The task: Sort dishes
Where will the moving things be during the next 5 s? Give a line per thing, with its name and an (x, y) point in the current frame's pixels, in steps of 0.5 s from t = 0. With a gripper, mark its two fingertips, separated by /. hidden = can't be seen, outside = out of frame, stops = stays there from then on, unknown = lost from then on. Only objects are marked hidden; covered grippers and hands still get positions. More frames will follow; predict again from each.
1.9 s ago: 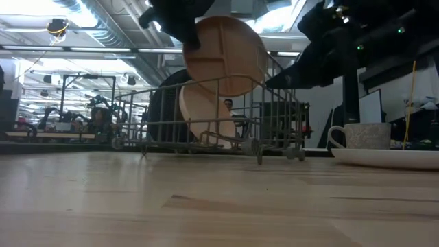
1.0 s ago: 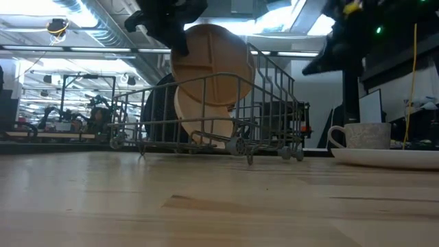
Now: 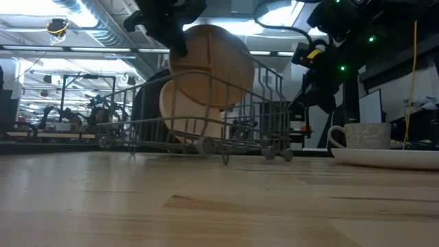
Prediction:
orange divided plate: (212, 67) (198, 72) (188, 74) (182, 81) (179, 85) (178, 86) (178, 86) (181, 87) (187, 87) (185, 85) (182, 85)
grey wire dish rack: (195, 113) (188, 108) (183, 105) (180, 104) (177, 103) (176, 102) (176, 102) (179, 103) (183, 103) (175, 102) (171, 101)
peach plate: (192, 114) (182, 113) (175, 113) (172, 113) (170, 113) (169, 113) (169, 113) (172, 113) (176, 113) (172, 112) (171, 111)
dark blue plate: (168, 109) (162, 108) (159, 108) (158, 108) (157, 108) (156, 108) (156, 108) (159, 108) stops
robot's left gripper: (182, 54)/(184, 54) (171, 57)/(173, 57) (161, 57)/(163, 58) (155, 63)/(157, 63) (148, 72)/(150, 72) (148, 72)/(150, 72) (148, 72)/(151, 72) (152, 74)/(154, 75) (151, 82)/(154, 83) (148, 83)/(151, 84) (144, 88)/(147, 88)
robot's right gripper: (289, 113)/(289, 112) (285, 105)/(285, 104) (279, 100)/(279, 99) (275, 92)/(275, 92) (274, 91)/(274, 91) (274, 90)/(273, 90) (271, 85)/(271, 85) (271, 84)/(270, 84) (271, 85)/(271, 85) (274, 91)/(274, 91) (274, 91)/(274, 91)

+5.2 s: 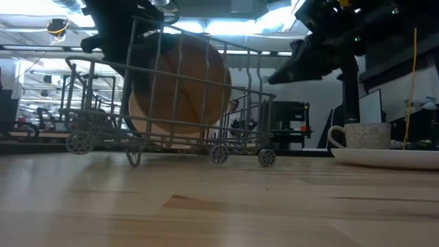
orange divided plate: (181, 84) (180, 84) (180, 83) (182, 84) (184, 87) (180, 88) (172, 89) (169, 89) (167, 90) stops
grey wire dish rack: (169, 101) (164, 99) (164, 99) (163, 99) (163, 99) (155, 98) (143, 96) (138, 95) stops
peach plate: (170, 111) (169, 110) (168, 110) (168, 110) (168, 110) (162, 110) (152, 109) (148, 109) stops
dark blue plate: (161, 106) (162, 106) (162, 106) (161, 106) (161, 106) (155, 105) (146, 104) (142, 104) stops
robot's left gripper: (141, 90)/(144, 91) (138, 93)/(141, 93) (133, 94)/(141, 97) (129, 79)/(140, 78) (127, 78)/(138, 77) (124, 80)/(135, 78) (125, 79)/(135, 78) (136, 64)/(145, 61) (134, 65)/(143, 62) (132, 65)/(141, 62) (141, 58)/(148, 55)
robot's right gripper: (269, 83)/(269, 83) (257, 46)/(257, 46) (255, 49)/(255, 49) (254, 42)/(254, 42) (249, 45)/(249, 45) (212, 50)/(212, 50) (210, 59)/(210, 59) (210, 62)/(210, 62) (207, 52)/(207, 51) (196, 41)/(196, 41) (191, 48)/(191, 48)

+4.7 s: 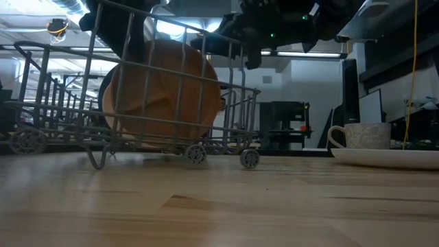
orange divided plate: (165, 91) (165, 91) (164, 91) (164, 92) (159, 94) (154, 96) (151, 96) (148, 97) (148, 97) (148, 97) (152, 97)
grey wire dish rack: (136, 95) (135, 95) (134, 95) (134, 95) (129, 98) (126, 99) (126, 99) (126, 99) (126, 99) (126, 99) (130, 99)
robot's left gripper: (133, 65)/(142, 62) (151, 44)/(157, 39) (163, 36)/(169, 31) (167, 45)/(174, 43) (156, 51)/(164, 50) (151, 51)/(160, 50) (141, 47)/(150, 44) (137, 42)/(144, 38) (113, 40)/(122, 40) (118, 46)/(129, 48) (93, 68)/(102, 72)
robot's right gripper: (191, 48)/(191, 47) (191, 48)/(191, 48) (190, 45)/(190, 44) (191, 47)/(191, 47) (189, 41)/(189, 41) (194, 62)/(194, 61) (194, 61)/(194, 60) (194, 61)/(194, 60) (200, 54)/(200, 54) (201, 57)/(201, 56) (204, 58)/(204, 58)

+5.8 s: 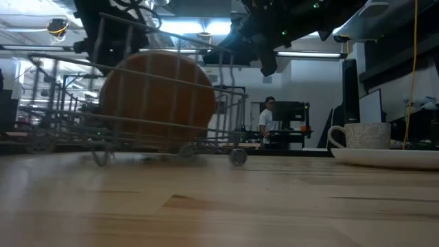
grey wire dish rack: (136, 99) (142, 99) (146, 99) stops
robot's left gripper: (120, 87)/(129, 89) (126, 86)/(133, 86) (118, 84)/(123, 83) (114, 81)/(118, 79) (116, 61)/(118, 55) (147, 25)/(149, 15) outside (225, 4)/outside (214, 18)/(213, 13) stops
robot's right gripper: (204, 59)/(204, 59) (205, 62)/(205, 62) (201, 50)/(201, 50) (201, 50)/(201, 50) (202, 53)/(202, 53) (228, 36)/(228, 36) (292, 59)/(292, 59) (340, 71)/(339, 72) (369, 95)/(360, 99) (401, 130)/(391, 130) (416, 168)/(404, 163)

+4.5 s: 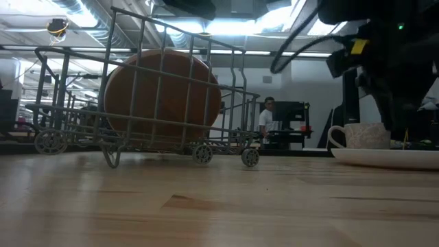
white plate: (398, 158) (398, 158) (391, 156) (370, 145) (340, 107) (300, 59) (257, 25) (232, 7) (234, 0) (229, 0) (227, 0)
robot's left gripper: (213, 18)/(213, 13) (213, 18)/(213, 13) (213, 19)/(213, 13) (208, 26)/(209, 20) (205, 18)/(207, 10) outside outside outside outside outside outside
robot's right gripper: (401, 130)/(391, 130) (416, 168)/(404, 163) (408, 172)/(407, 171) (380, 152)/(379, 151) (368, 107)/(367, 107) (319, 58)/(318, 58) (253, 13)/(253, 13) (236, 22)/(236, 22) (245, 25)/(245, 25) (244, 27)/(244, 26) (242, 29)/(241, 28)

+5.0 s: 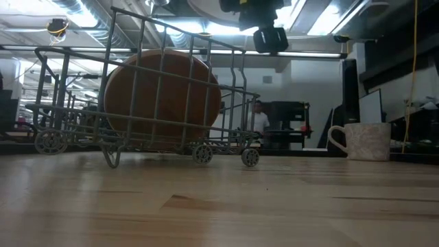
white plate: (227, 0) (224, 0) (215, 2) (207, 5) (188, 2) (174, 12) (166, 35) (156, 60) (157, 62) (154, 69) (152, 71)
robot's left gripper: outside outside outside outside outside outside outside (143, 25)/(143, 25) (144, 33)/(144, 33) (146, 36)/(146, 36) (146, 37)/(146, 37)
robot's right gripper: (242, 29)/(241, 28) (241, 29)/(241, 28) (234, 35)/(234, 32) (233, 41)/(230, 29) (231, 35)/(229, 23) (235, 47)/(232, 36) (243, 52)/(239, 41) (240, 64)/(238, 55) (235, 69)/(234, 61) stops

